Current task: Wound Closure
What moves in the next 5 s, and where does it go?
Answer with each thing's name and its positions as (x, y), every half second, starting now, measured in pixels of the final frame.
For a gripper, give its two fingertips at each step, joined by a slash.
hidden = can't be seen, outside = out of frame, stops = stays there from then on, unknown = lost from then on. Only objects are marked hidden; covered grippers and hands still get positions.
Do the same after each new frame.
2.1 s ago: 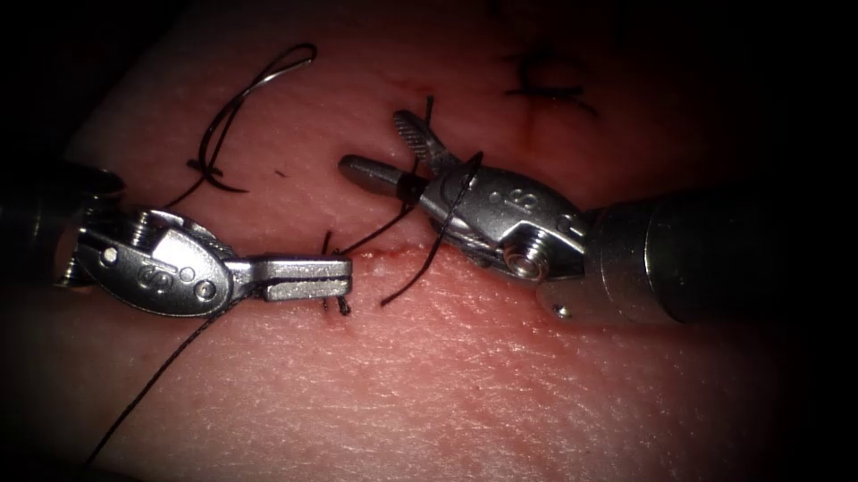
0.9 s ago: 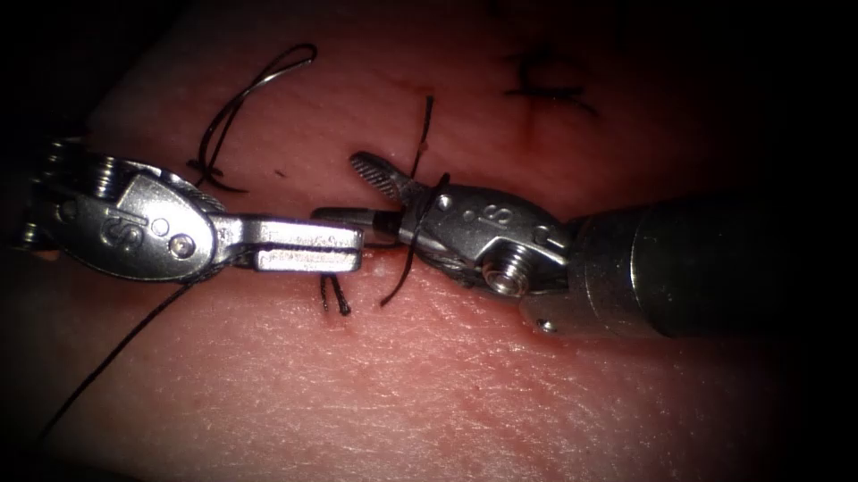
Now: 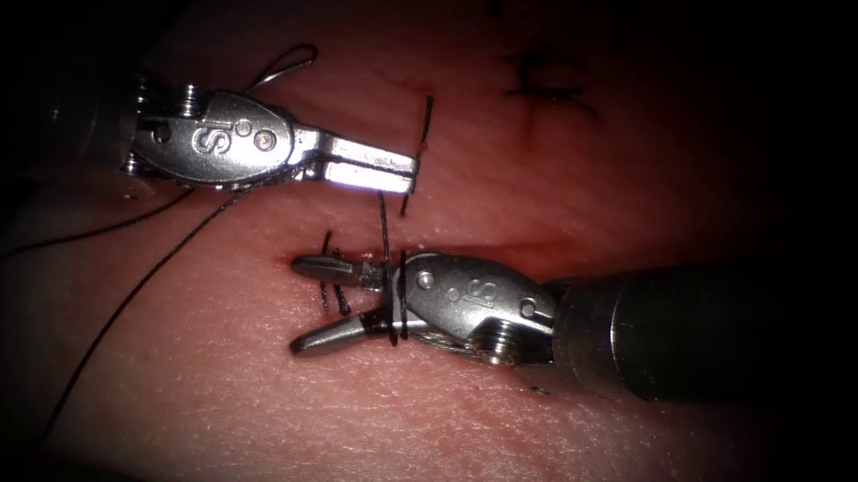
black suture thread: (248, 221) (259, 236) (265, 248) (263, 254) (269, 263) (280, 267) (293, 267) (306, 260) (308, 254) (304, 255) (297, 257)
left gripper: (417, 165)/(413, 185) (403, 213)/(399, 230) (404, 228)/(400, 244) (393, 227)/(393, 246) (369, 247)/(373, 266) (384, 253)/(388, 273) (411, 249)/(414, 267) (440, 214)/(443, 233) (447, 197)/(449, 217) (437, 202)/(438, 221) (416, 214)/(418, 234)
right gripper: (292, 264)/(292, 349) (312, 258)/(315, 349) (321, 233)/(323, 326) (333, 192)/(322, 256) (352, 173)/(327, 214) (371, 161)/(327, 207) (403, 161)/(355, 202) (432, 145)/(385, 183) (430, 132)/(382, 168) (415, 125)/(369, 159) (410, 136)/(393, 151)

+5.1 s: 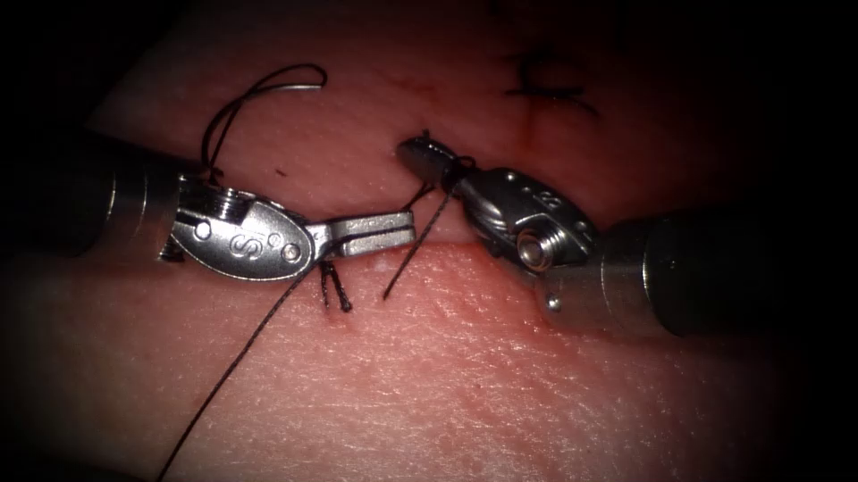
black suture thread: (295, 257) (266, 234) (264, 217) (271, 218) (262, 212) (255, 208) (257, 209) (265, 214) (281, 224) (297, 234) (294, 237)
left gripper: (412, 217)/(414, 237) (388, 161)/(390, 179) (442, 80)/(443, 97) (503, 40)/(503, 58) outside outside outside outside outside outside outside
right gripper: (409, 138)/(398, 150) (393, 201)/(382, 214) (383, 254)/(372, 267) (383, 282)/(371, 295) (379, 315)/(366, 326) (374, 341)/(361, 350) (362, 345)/(347, 354) (343, 361)/(327, 369) (340, 384)/(325, 393) (338, 407)/(323, 416) (345, 402)/(331, 412)

